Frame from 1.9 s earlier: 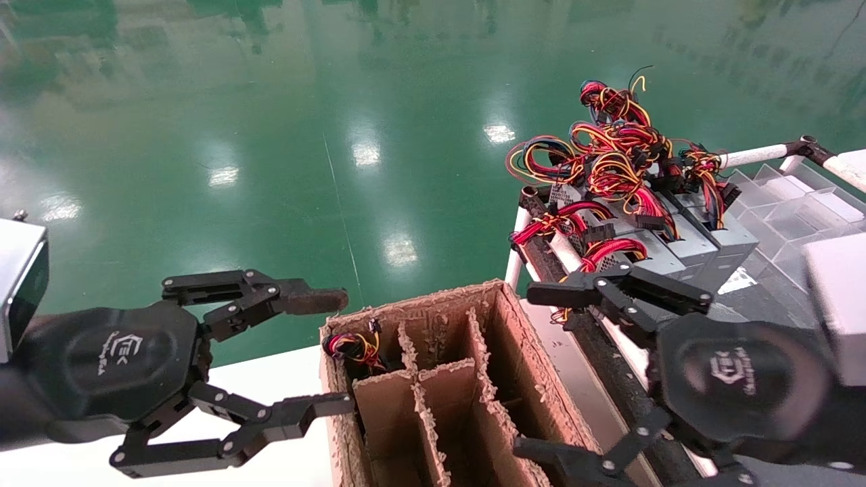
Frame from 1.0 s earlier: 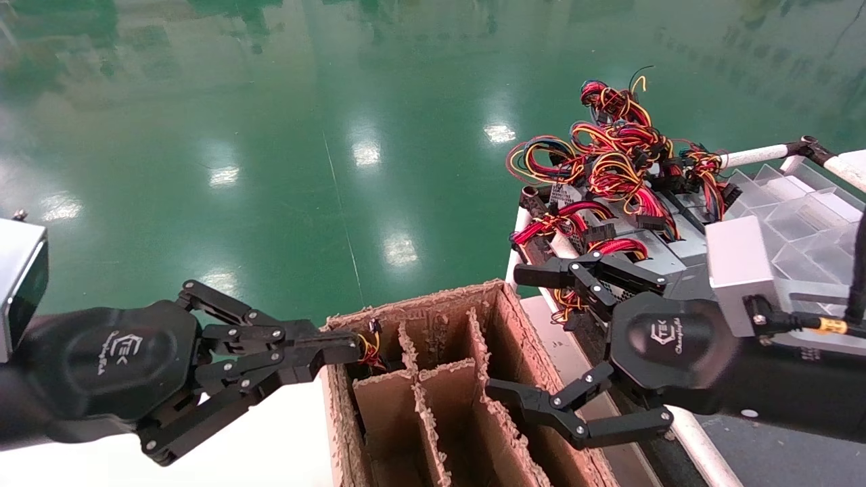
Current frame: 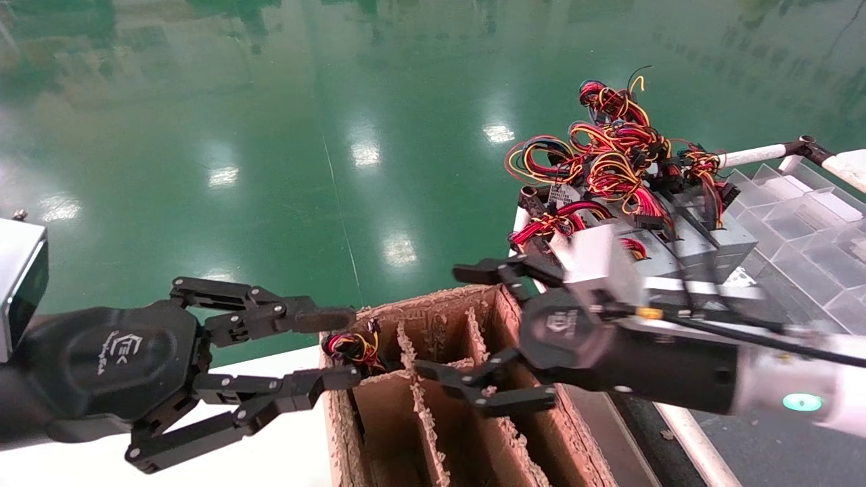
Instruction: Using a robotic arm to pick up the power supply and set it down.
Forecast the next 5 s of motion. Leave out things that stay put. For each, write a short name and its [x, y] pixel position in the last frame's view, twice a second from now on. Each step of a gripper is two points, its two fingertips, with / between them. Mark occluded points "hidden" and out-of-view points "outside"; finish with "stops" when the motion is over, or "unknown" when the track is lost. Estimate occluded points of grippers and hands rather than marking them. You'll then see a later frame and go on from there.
grey power supply with cables: [380, 388] [380, 388] [380, 388] [381, 389] [383, 390] [385, 392] [386, 392] [387, 383] [401, 331] [451, 272] [572, 220]
robot's left gripper: [295, 371]/[295, 345] [285, 400]/[287, 322] [271, 423]/[277, 307] [267, 429]/[273, 304] stops
robot's right gripper: [395, 385]/[420, 307] [339, 378]/[367, 313] [300, 385]/[329, 325] [291, 382]/[320, 327] [296, 382]/[318, 342] [310, 370]/[319, 353] [311, 361]/[316, 352] [313, 336]/[316, 330] [345, 258]/[349, 253] [413, 149]/[417, 144] [551, 63]/[556, 57]

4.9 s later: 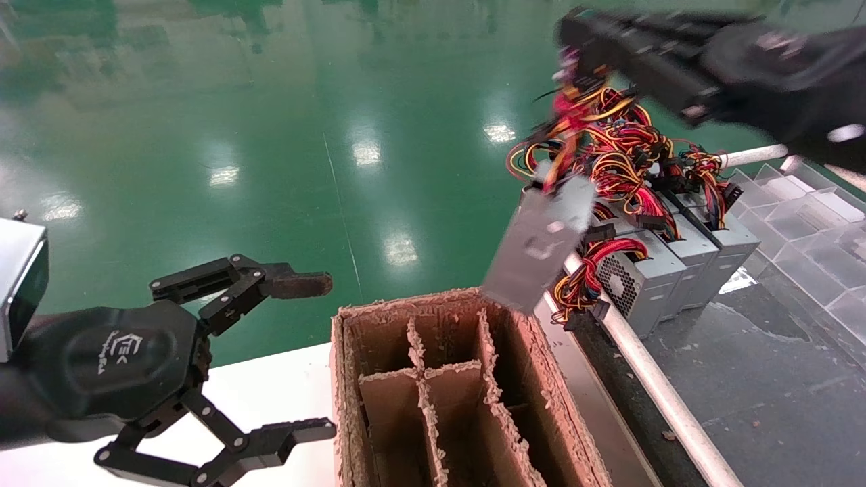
grey power supply with cables: [544, 225] [682, 203] [710, 266] [738, 329] [741, 357] [703, 320] [684, 305] [682, 308] stops
robot's right gripper: [518, 79]/[523, 73] [698, 25]/[704, 19] [813, 95]/[819, 89] [787, 220]/[791, 216] [735, 263]/[739, 258] [693, 233]/[698, 229] [661, 196]/[665, 192] [653, 194]/[658, 190] [646, 171]/[661, 158] [604, 210]/[629, 173] [564, 280]/[588, 215]

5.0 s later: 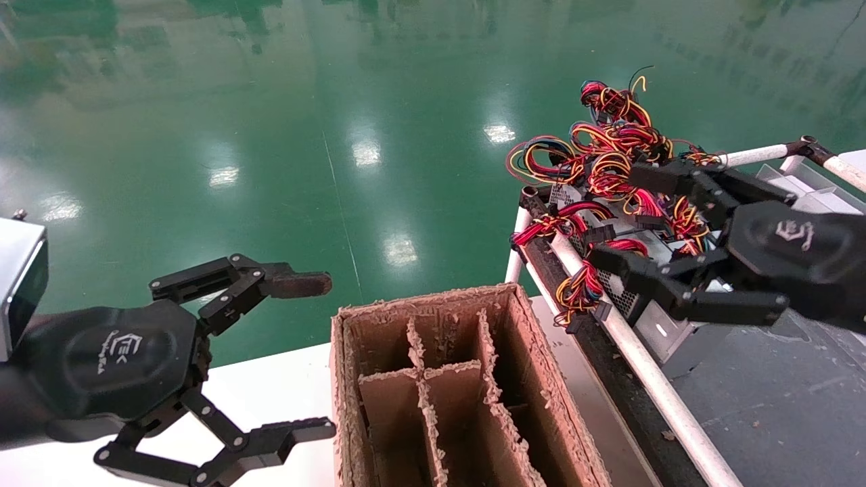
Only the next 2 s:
robot's right gripper: [564, 280]/[588, 215] [530, 363]/[545, 272] [506, 467]/[509, 342] outside/[501, 361] outside/[503, 356]

